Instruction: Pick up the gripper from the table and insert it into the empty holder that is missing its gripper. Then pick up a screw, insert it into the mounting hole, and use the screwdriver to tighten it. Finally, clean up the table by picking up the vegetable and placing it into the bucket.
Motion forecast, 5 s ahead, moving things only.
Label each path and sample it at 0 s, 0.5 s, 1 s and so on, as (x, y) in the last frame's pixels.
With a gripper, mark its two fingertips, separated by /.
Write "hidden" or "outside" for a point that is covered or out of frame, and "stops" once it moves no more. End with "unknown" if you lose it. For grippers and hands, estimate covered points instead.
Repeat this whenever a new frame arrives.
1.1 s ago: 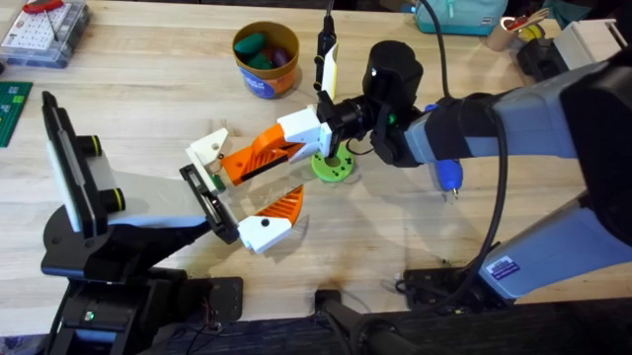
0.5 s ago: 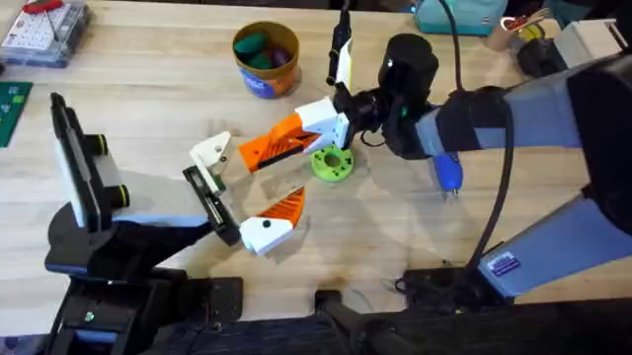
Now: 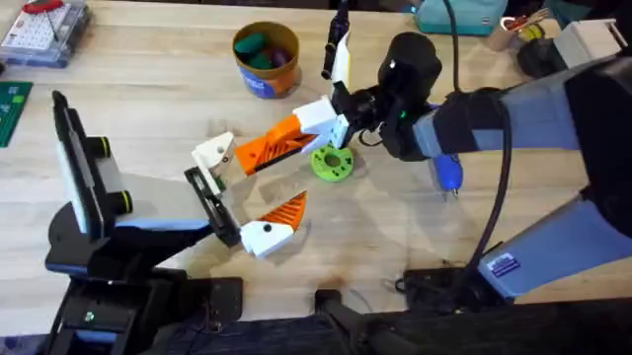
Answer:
orange gripper finger: (266, 153) (260, 159) (259, 157) (257, 155) (256, 154) (255, 152) (253, 151) (250, 151) (246, 154) stops
robot's right gripper: (271, 142)/(271, 142) (265, 148)/(265, 148) (265, 147)/(265, 147) (264, 145)/(264, 145) (263, 145)/(263, 145) (260, 140)/(260, 140) (259, 139)/(259, 139) (255, 139)/(255, 139) (250, 145)/(250, 145) (249, 144)/(249, 144) (245, 143)/(245, 143)

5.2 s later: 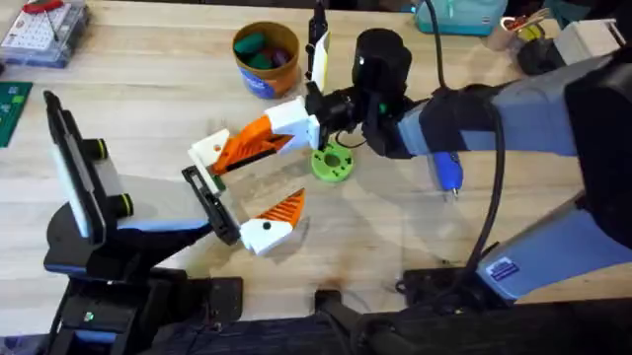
robot's right gripper: (244, 142)/(244, 142) (244, 141)/(244, 141) (241, 139)/(241, 139) (239, 138)/(239, 138) (236, 138)/(236, 138) (235, 137)/(235, 137) (228, 127)/(237, 144) (221, 121)/(236, 146) (230, 103)/(242, 130) (273, 32)/(290, 64) (327, 51)/(359, 64)

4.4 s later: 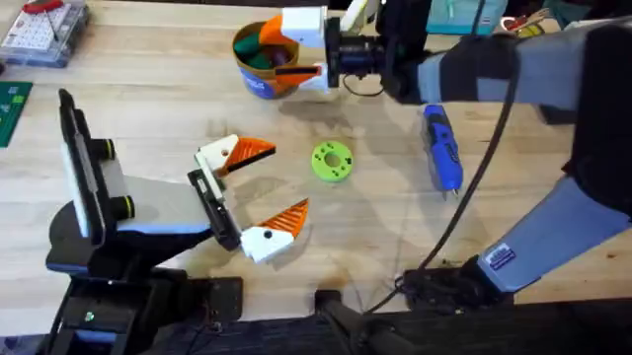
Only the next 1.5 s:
robot's right gripper: (262, 35)/(277, 67) (313, 48)/(341, 67) (383, 108)/(429, 103) (381, 142)/(433, 126)

